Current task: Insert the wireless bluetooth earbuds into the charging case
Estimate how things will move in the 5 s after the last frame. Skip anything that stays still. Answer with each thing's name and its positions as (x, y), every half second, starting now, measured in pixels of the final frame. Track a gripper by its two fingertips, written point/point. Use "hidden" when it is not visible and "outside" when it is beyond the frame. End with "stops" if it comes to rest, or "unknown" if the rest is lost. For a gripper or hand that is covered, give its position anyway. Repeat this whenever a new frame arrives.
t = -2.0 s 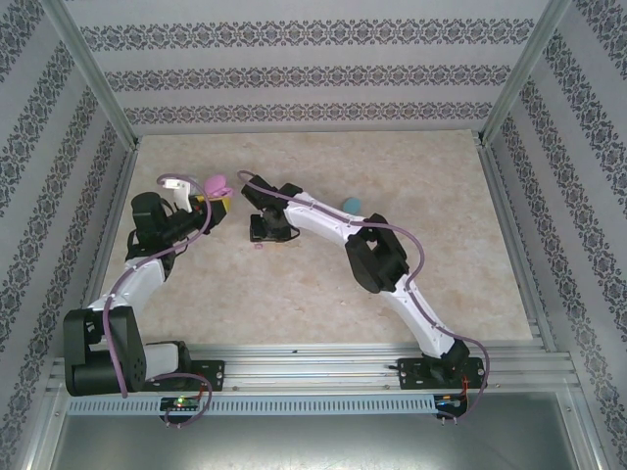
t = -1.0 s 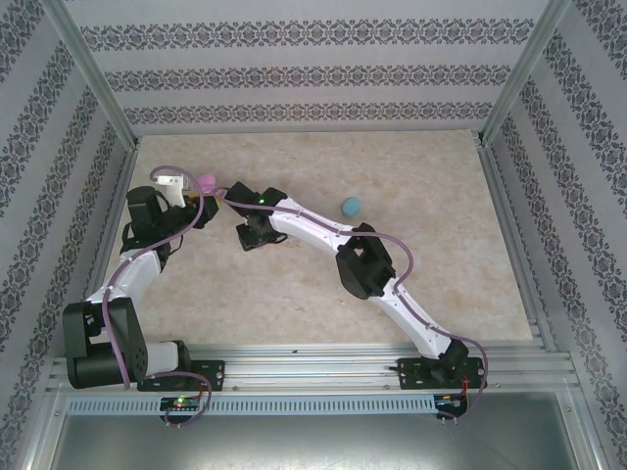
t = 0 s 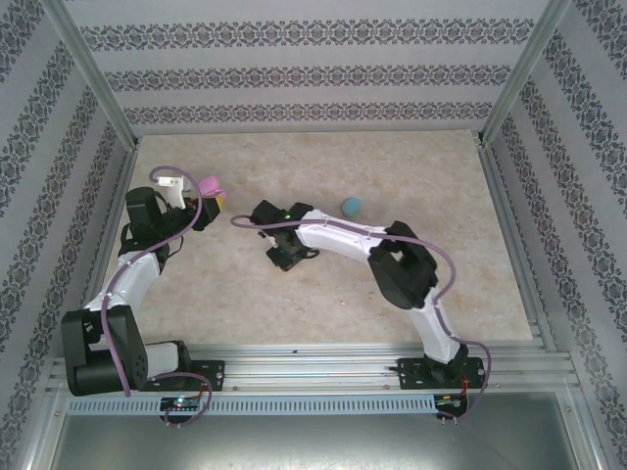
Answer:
pink charging case: (211, 189) (228, 195) (246, 201) (255, 205) (261, 207) (265, 209) stops
robot's left gripper: (213, 199)/(219, 199) (242, 211)/(248, 213) (250, 213)/(256, 215) (258, 215)/(265, 217) (266, 218)/(272, 221) stops
robot's right gripper: (287, 262)/(292, 258) (334, 278)/(341, 274) (332, 274)/(346, 268) (341, 274)/(355, 281) (326, 274)/(337, 282) (324, 267)/(334, 273) (327, 268)/(337, 274) (333, 264)/(342, 270) (330, 268)/(340, 275) (335, 264)/(344, 270) (333, 261)/(343, 267)

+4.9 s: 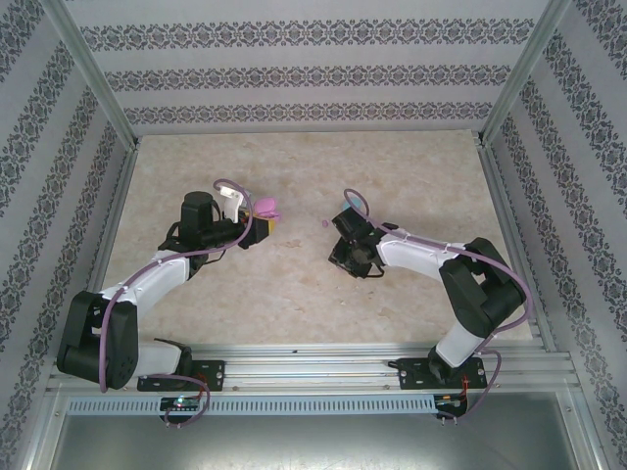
pink charging case: (265, 210) (265, 210) (265, 211) (265, 211) (265, 211) (274, 219) (291, 224) (303, 228) (303, 228) hidden hidden
robot's left gripper: (266, 219)/(272, 222) (266, 220)/(272, 223) (265, 220)/(271, 224) (265, 221)/(271, 225) (265, 221)/(271, 225) (272, 227)/(277, 231) (295, 230)/(298, 238) (303, 235)/(306, 244) stops
robot's right gripper: (336, 261)/(345, 267) (325, 269)/(334, 275) (334, 263)/(344, 269) (335, 254)/(344, 260) (337, 258)/(345, 262) (342, 258)/(346, 260) (336, 240)/(340, 241) (312, 232)/(316, 232) (304, 234)/(308, 235) (299, 234)/(307, 235) (294, 232)/(308, 233)

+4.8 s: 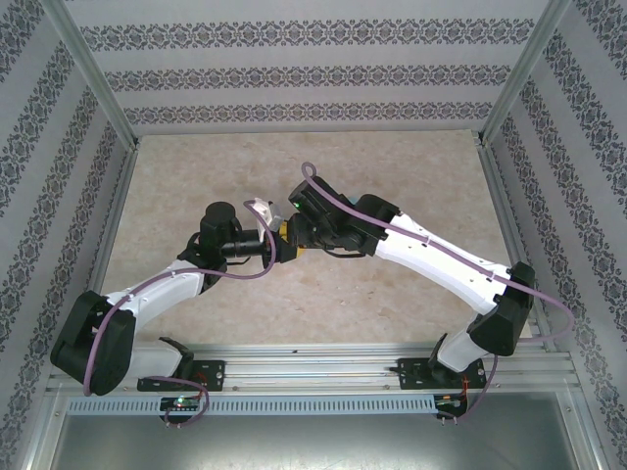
pink charging case: hidden hidden (284, 214) (275, 211) (273, 213) (274, 215) (273, 213) (270, 213) (268, 216) (267, 219) (266, 221)
pink earbud: hidden hidden (290, 221) (281, 218) (280, 220) (280, 221) (278, 219) (276, 220) (275, 223) (274, 226) (273, 228)
robot's left gripper: (304, 233)/(306, 242) (303, 231)/(306, 240) (286, 223)/(290, 230) (274, 219)/(278, 224) (273, 221)/(277, 226) (274, 223)/(278, 228) (272, 221)/(276, 227) (270, 221)/(274, 227) (268, 225)/(272, 232) (267, 228)/(271, 234) (266, 230)/(270, 236)
robot's right gripper: (294, 233)/(308, 234) (298, 227)/(313, 228) (340, 221)/(353, 225) (324, 231)/(336, 233) (313, 228)/(326, 228) (318, 224)/(330, 224) (320, 223)/(326, 222) (324, 249)/(329, 248) (328, 275)/(336, 273) (331, 270)/(343, 268) (312, 278)/(320, 277)

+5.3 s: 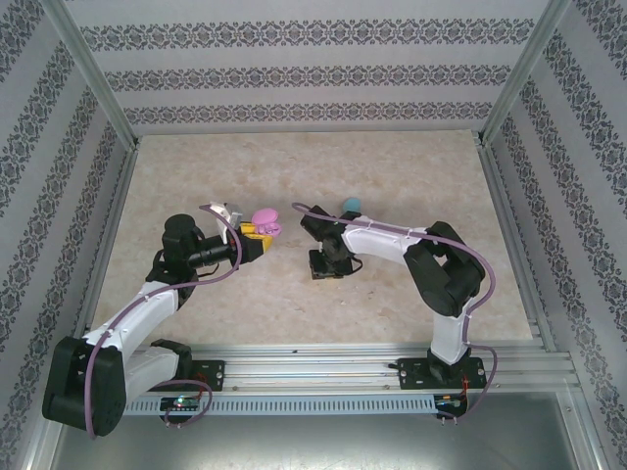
pink charging case: (266, 222) (266, 222) (266, 222) (266, 222) (267, 223) (270, 225) (281, 228) (286, 231) stops
pink earbud: (272, 229) (272, 229) (272, 229) (272, 229) (273, 230) (276, 232) (286, 234) (292, 237) hidden hidden hidden
robot's left gripper: (266, 230)/(270, 237) (266, 231)/(270, 237) (266, 231)/(270, 237) (266, 231)/(270, 238) (265, 231)/(270, 237) (268, 233)/(272, 240) (279, 236)/(282, 243) (287, 238)/(290, 246) stops
robot's right gripper: (319, 277)/(327, 277) (328, 272)/(337, 272) (326, 267)/(336, 267) (323, 257)/(333, 258) (326, 258)/(332, 259) (333, 247)/(338, 247) (327, 231)/(332, 231) (304, 224)/(309, 223) (298, 232)/(303, 230) (296, 234)/(303, 232) (294, 235)/(305, 231)

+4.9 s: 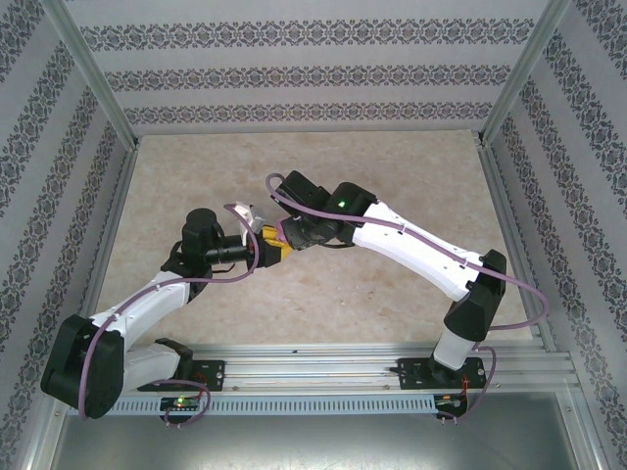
pink charging case: (287, 231) (287, 231) (289, 229) (290, 230) (292, 229) (292, 226) (293, 224) (294, 222) (294, 222) (292, 219) (288, 218)
robot's left gripper: (288, 238)/(291, 246) (288, 238)/(291, 246) (288, 236)/(291, 244) (290, 234)/(293, 242) (291, 232)/(294, 240) (292, 227)/(295, 235) (291, 225)/(295, 232) (292, 224)/(295, 231) (293, 224)/(296, 231) (294, 220)/(297, 227) (290, 217)/(296, 229)
robot's right gripper: (294, 235)/(304, 231) (291, 237)/(303, 233) (302, 216)/(315, 214) (295, 211)/(309, 211) (305, 227)/(318, 229) (313, 227)/(327, 234) (301, 213)/(311, 224) (304, 219)/(314, 230) (300, 218)/(310, 230) (294, 215)/(299, 223) (291, 212)/(294, 219)

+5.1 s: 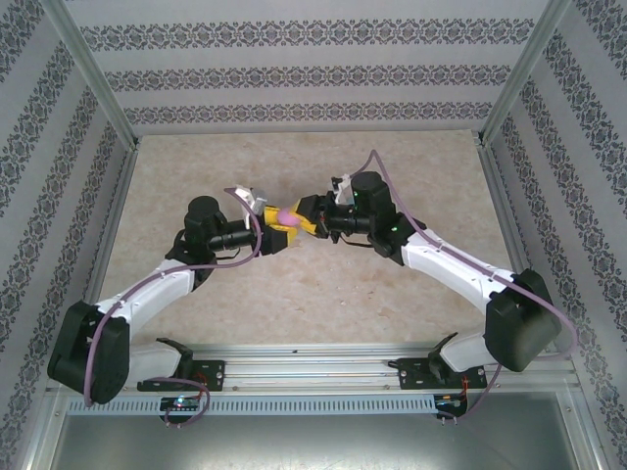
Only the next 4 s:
pink charging case: (288, 217) (296, 224) (294, 223) (300, 222) stops
robot's left gripper: (289, 216)/(296, 230) (263, 213)/(277, 229) (255, 222)/(270, 235) (244, 212)/(260, 223) (181, 199)/(218, 206) (168, 236)/(205, 237) (177, 227)/(212, 227) (185, 210)/(219, 211) (189, 214)/(222, 216)
robot's right gripper: (293, 212)/(296, 218) (303, 219)/(308, 224) (295, 216)/(301, 220) (305, 212)/(319, 217) (368, 193)/(403, 198) (410, 240)/(447, 242) (422, 227)/(457, 233) (410, 215)/(443, 218) (408, 211)/(442, 214)

